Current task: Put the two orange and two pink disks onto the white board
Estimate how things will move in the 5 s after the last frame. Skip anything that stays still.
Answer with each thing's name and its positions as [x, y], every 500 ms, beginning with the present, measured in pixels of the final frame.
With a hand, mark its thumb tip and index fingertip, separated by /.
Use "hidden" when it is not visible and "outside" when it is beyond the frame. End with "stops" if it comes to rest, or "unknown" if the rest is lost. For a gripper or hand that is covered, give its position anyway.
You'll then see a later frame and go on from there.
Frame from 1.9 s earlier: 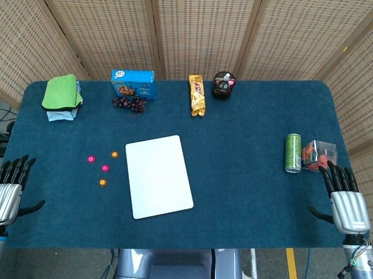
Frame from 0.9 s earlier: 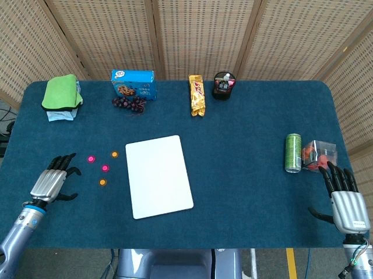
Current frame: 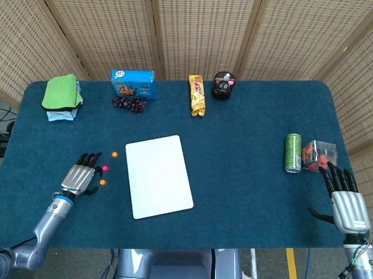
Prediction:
orange disk: [103, 182] [103, 182] [105, 182] [136, 186] [150, 193] stops
orange disk: [115, 154] [115, 154] [115, 154] [115, 154] [115, 154] [115, 154] [115, 154] [115, 154] [114, 155] [120, 154] [151, 172]
left robot hand: [97, 188]/[101, 175] [100, 187]/[104, 177] [104, 187]/[107, 177] [135, 191]/[138, 181] [140, 198]/[153, 170] [111, 163]/[115, 148] [111, 160]/[115, 148] [112, 159]/[115, 148] [112, 159]/[114, 150] [119, 158]/[120, 150] [148, 176]/[152, 167]

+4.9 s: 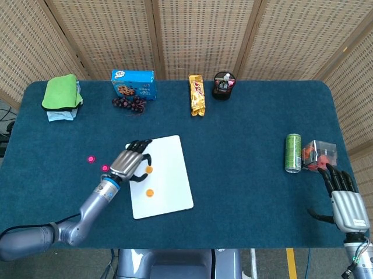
orange disk: [149, 170] [159, 180] [167, 188] stops
pink disk: [105, 168] [105, 168] [105, 168] [105, 168] hidden [105, 168] [105, 168] [108, 167] [124, 165] [145, 164] [154, 162]
left robot hand: [146, 174]/[150, 164] [157, 185]/[160, 176] [164, 193]/[168, 183] [161, 192]/[166, 179] [133, 182]/[138, 169] [110, 176]/[113, 163] [105, 174]/[106, 163] [108, 172]/[109, 163] [123, 170]/[125, 160] [145, 169]/[147, 160] [154, 167]/[155, 158]

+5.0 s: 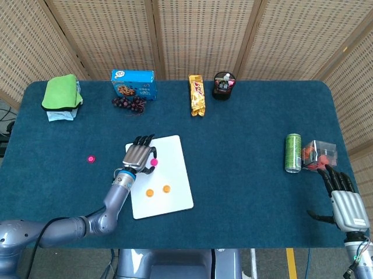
pink disk: [91, 159] hidden [91, 159] [91, 159] [91, 159] [91, 160] [118, 161] [127, 164] [134, 166] stops
left robot hand: [154, 167]/[155, 158] [124, 166]/[128, 148] [96, 165]/[98, 150] [85, 165]/[87, 153] [90, 165]/[91, 154] [90, 165]/[91, 156] [116, 166]/[118, 156] [125, 168]/[127, 159] [133, 170]/[134, 161] stops

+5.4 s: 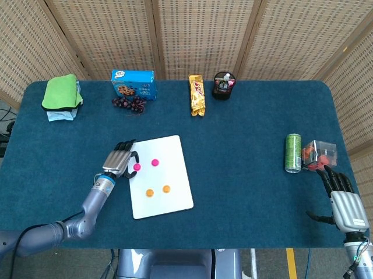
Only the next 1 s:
left robot hand: [136, 171]/[138, 162] [129, 172]/[132, 139] [79, 178]/[71, 139]

